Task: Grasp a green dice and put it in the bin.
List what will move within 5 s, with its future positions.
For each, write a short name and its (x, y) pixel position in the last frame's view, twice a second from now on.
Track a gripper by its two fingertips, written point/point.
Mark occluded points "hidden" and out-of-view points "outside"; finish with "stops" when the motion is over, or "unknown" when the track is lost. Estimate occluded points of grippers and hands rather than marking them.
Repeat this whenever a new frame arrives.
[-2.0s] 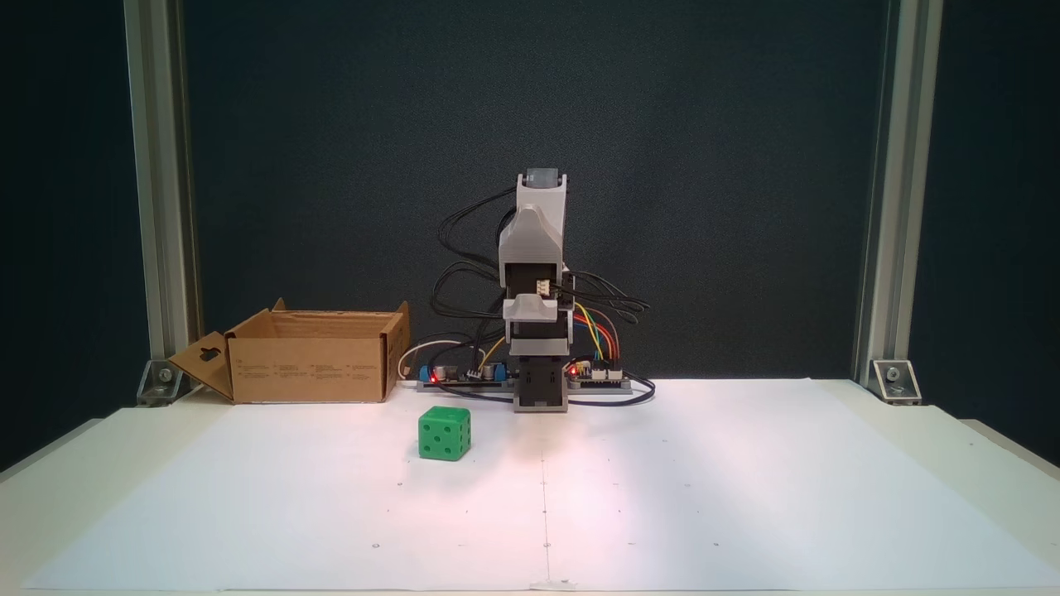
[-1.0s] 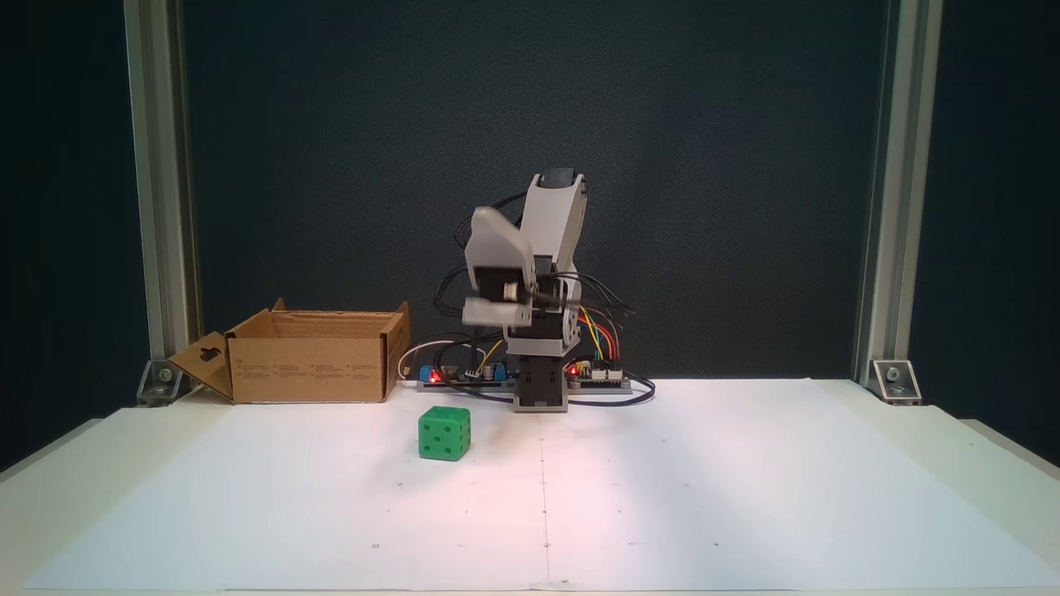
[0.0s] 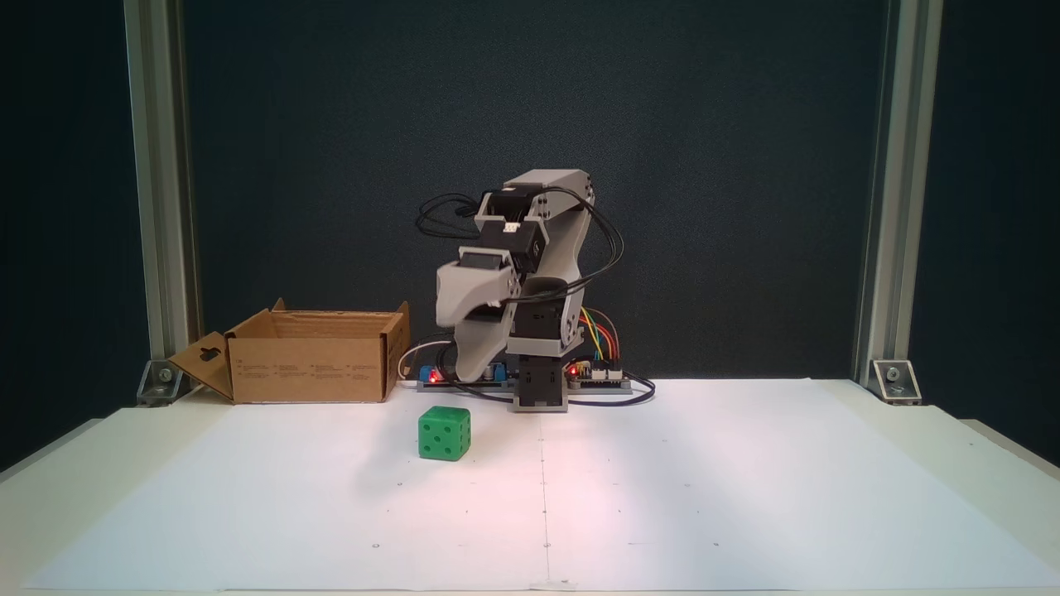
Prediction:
gripper: (446, 312)/(464, 354) (440, 314)/(459, 349) (426, 332)/(452, 358) (432, 340)/(453, 361) (418, 341)/(443, 354) (438, 322)/(463, 315) (436, 348)/(462, 332) (448, 368)/(471, 345) (449, 399)/(469, 375) (446, 420)/(468, 396) (423, 426)/(451, 408)

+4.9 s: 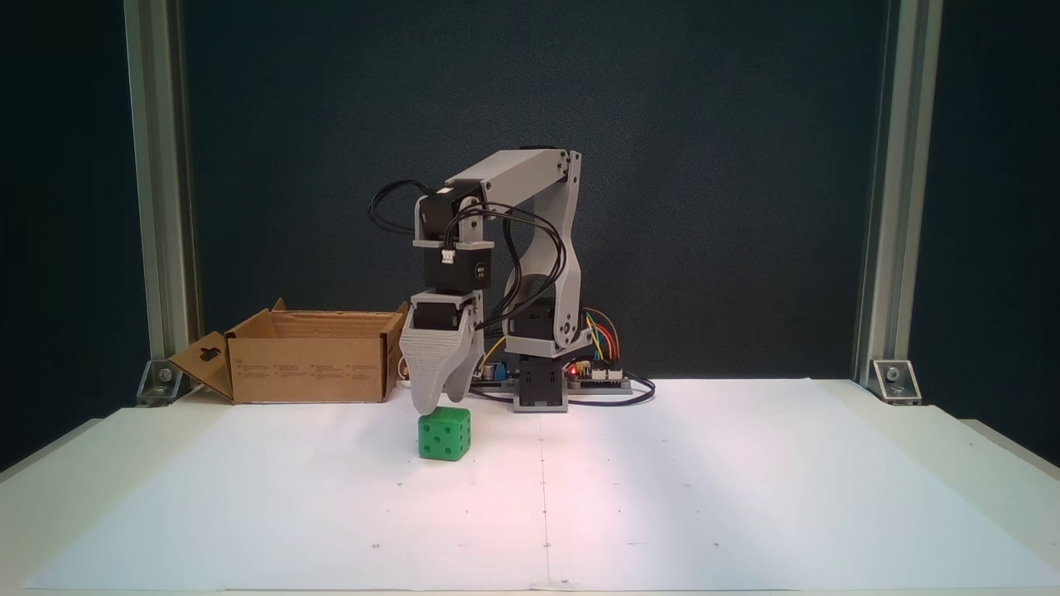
green dice: (444, 434) (444, 434) (444, 434) (444, 434) (446, 433) (420, 379) (367, 306) (320, 261) (315, 291) hidden hidden
gripper: (429, 424)/(455, 405) (409, 442)/(442, 422) (422, 450)/(451, 428) (430, 459)/(459, 435) (438, 460)/(456, 448) (404, 440)/(427, 435) (332, 308)/(363, 314) (276, 247)/(305, 259) (286, 310)/(313, 314) (258, 303)/(309, 312) (203, 175)/(259, 219)

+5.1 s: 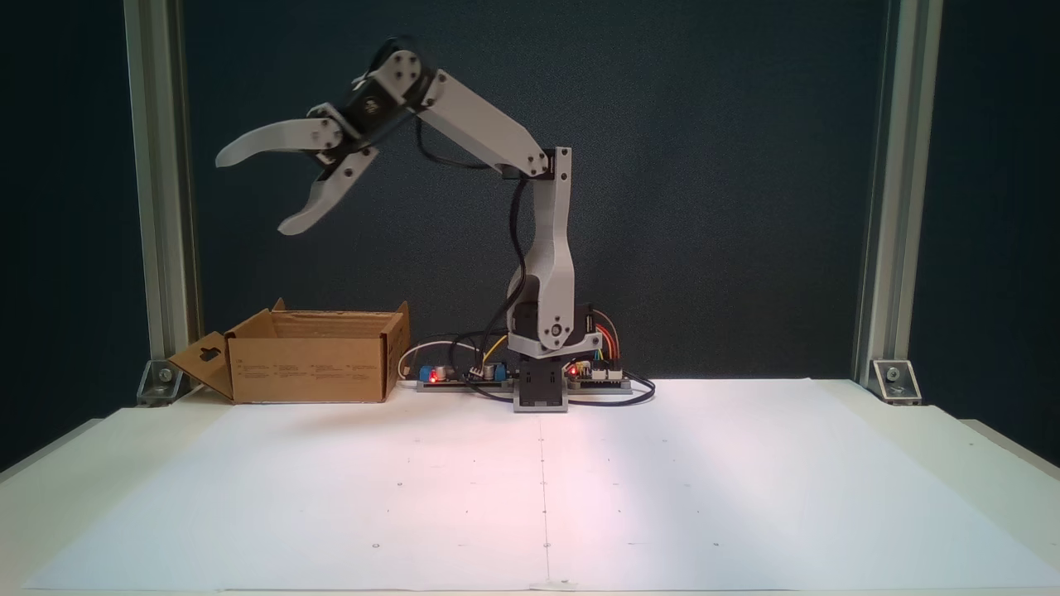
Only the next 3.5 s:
gripper: (203, 150)/(260, 203) (497, 142)/(510, 210) (509, 73)/(515, 163) (501, 148)/(505, 231) (508, 208)/(510, 284) (511, 214)/(512, 290) (515, 271)/(516, 341) (520, 246)/(519, 318)

